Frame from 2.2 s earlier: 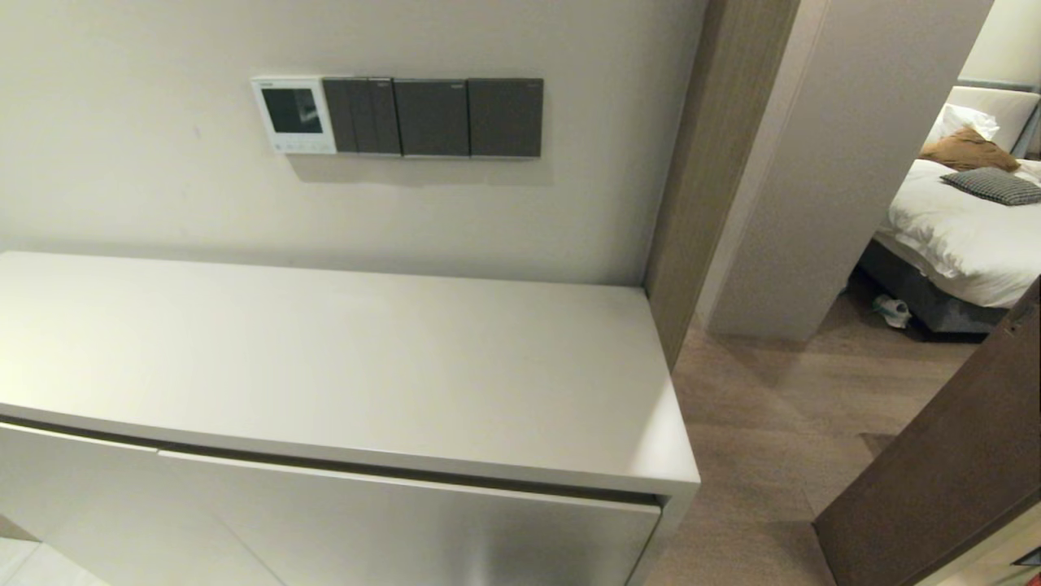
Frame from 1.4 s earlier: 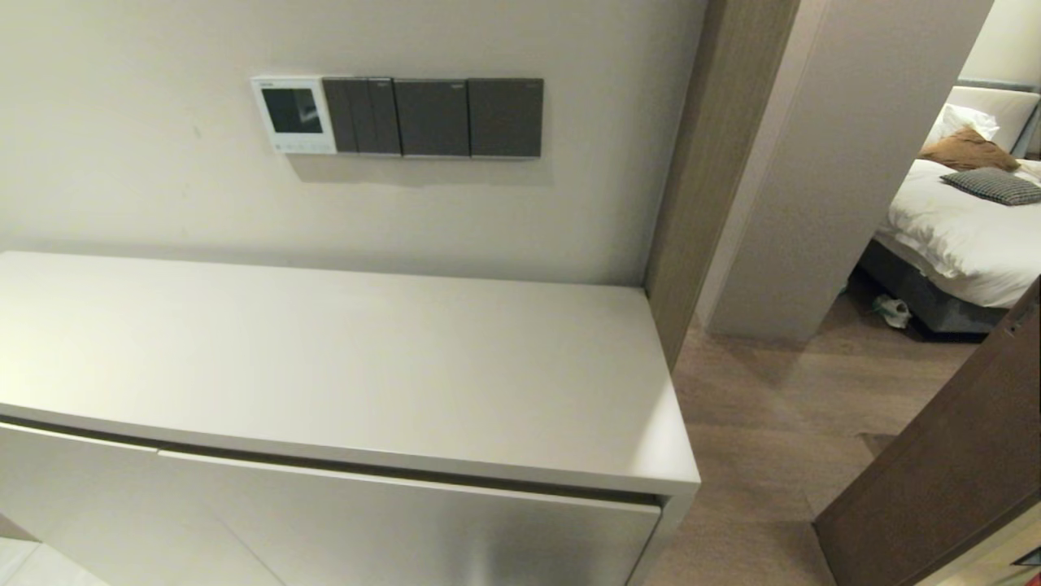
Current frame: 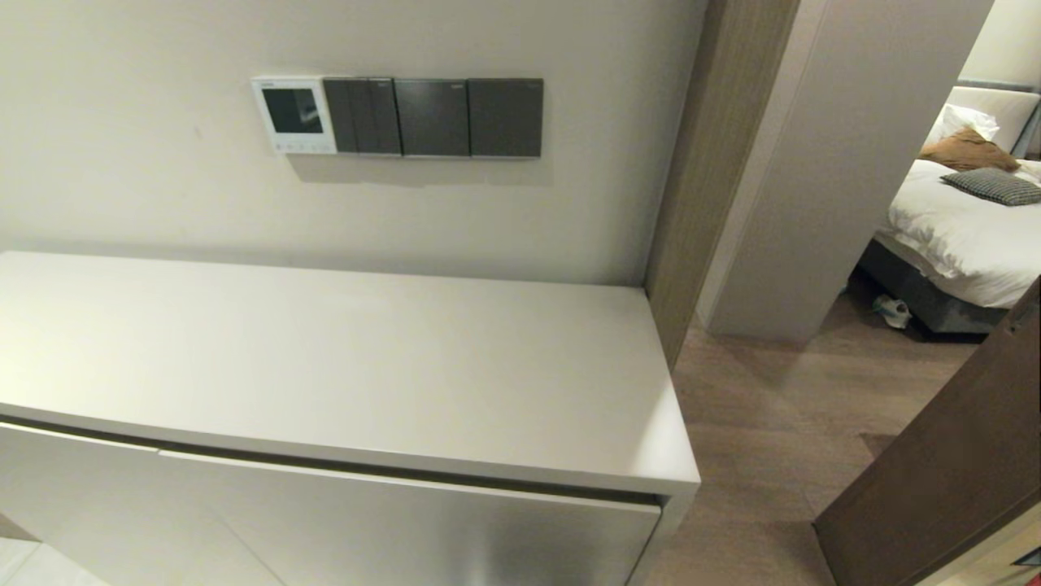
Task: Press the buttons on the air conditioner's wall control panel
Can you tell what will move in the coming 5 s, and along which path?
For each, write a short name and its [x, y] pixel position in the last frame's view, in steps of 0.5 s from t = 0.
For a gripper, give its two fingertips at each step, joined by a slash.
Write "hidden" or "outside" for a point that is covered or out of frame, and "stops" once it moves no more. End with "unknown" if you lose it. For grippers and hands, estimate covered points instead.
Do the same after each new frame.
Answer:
robot's left gripper: outside outside [102, 180]/[105, 180] [257, 123]/[258, 123] [307, 141]/[309, 141] [319, 153]/[321, 153] stops

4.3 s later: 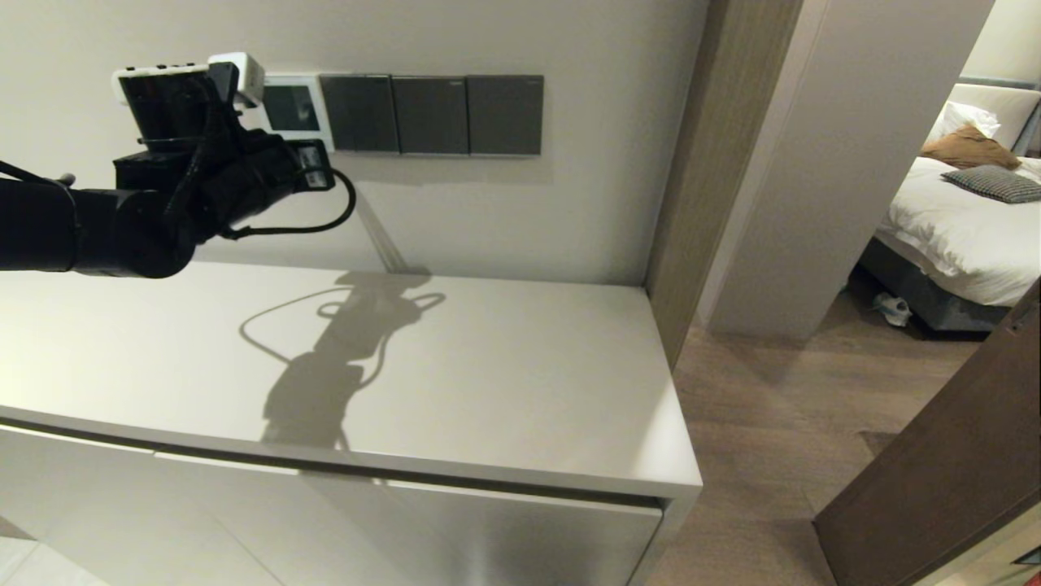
robot's left gripper: [316, 149]/[318, 149] [321, 151]/[322, 151] [312, 154]/[313, 154] [289, 147]/[290, 146] [283, 146]/[285, 146] [288, 152]/[290, 152] [273, 148]/[274, 148] [266, 143]/[267, 143] [271, 144]/[272, 144] stops

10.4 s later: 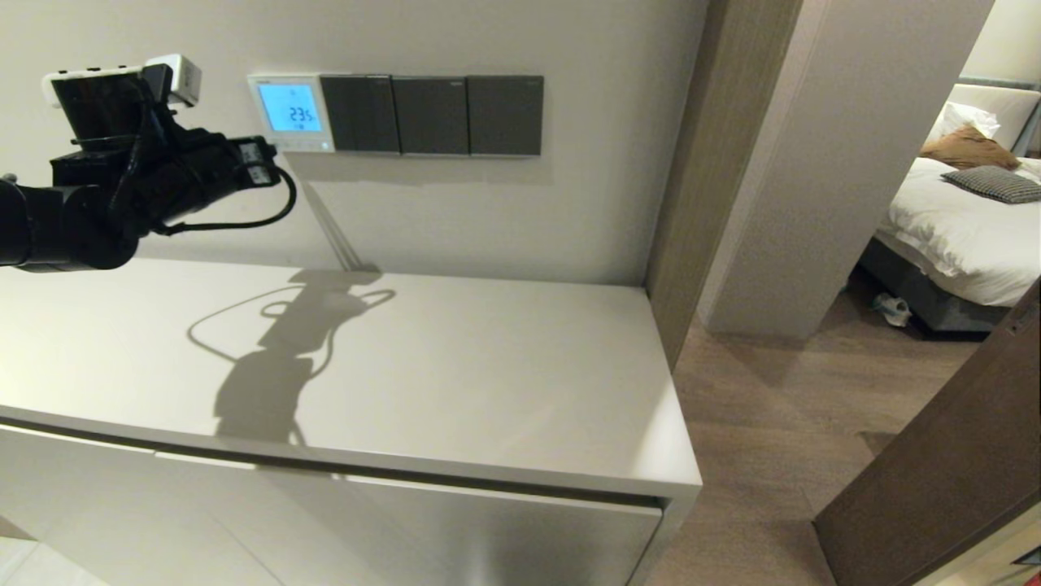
robot's left gripper: [268, 149]/[269, 149] [270, 150]/[272, 150] [273, 151]/[274, 151] [267, 150]/[269, 150] [232, 150]/[233, 150] [166, 190]/[167, 189] [104, 251]/[106, 251] [70, 401]/[73, 401] [66, 526]/[68, 526] outside outside

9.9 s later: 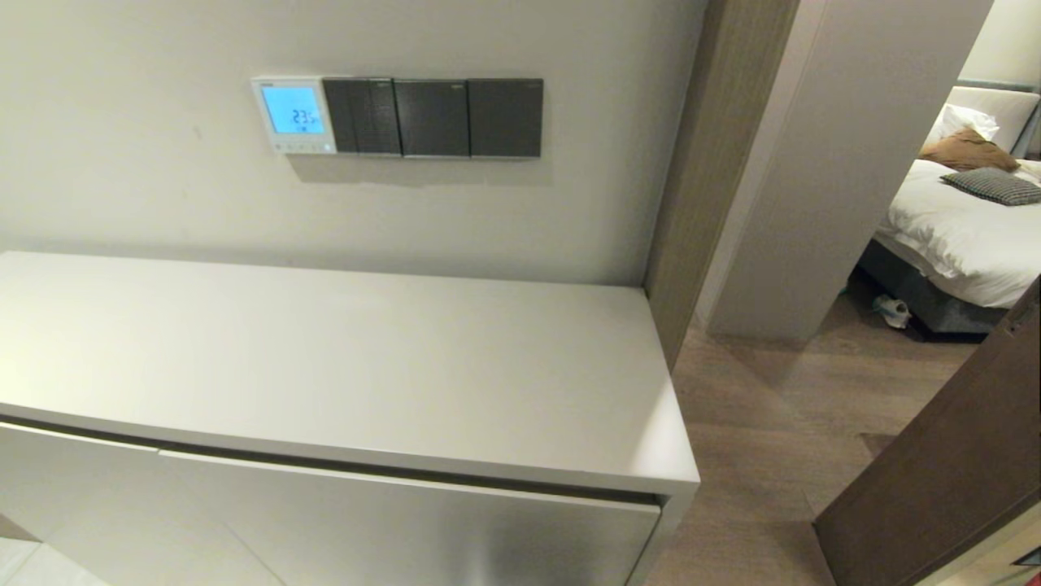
robot's left gripper: outside outside outside [204, 143]/[205, 143] [277, 102]/[279, 102] [304, 129]/[305, 129] [324, 151]/[326, 151] stops

